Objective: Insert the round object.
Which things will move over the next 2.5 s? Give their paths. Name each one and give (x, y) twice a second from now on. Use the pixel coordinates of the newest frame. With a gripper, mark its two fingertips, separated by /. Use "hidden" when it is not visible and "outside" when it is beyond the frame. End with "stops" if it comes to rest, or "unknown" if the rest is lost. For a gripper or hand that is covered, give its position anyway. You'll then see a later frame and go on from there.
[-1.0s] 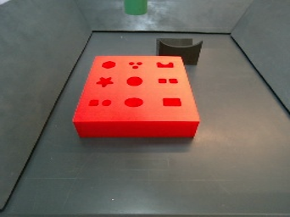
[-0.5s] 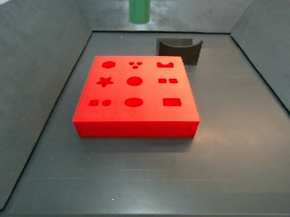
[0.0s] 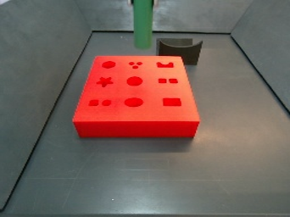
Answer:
green cylinder: (143, 19) (143, 43) (140, 54) (134, 61) (132, 73) (132, 80)
gripper: (154, 4)/(132, 3) (153, 37)/(133, 35) (150, 50)/(132, 48) (143, 57)/(125, 55) (141, 68)/(124, 65) (141, 78)/(125, 76)

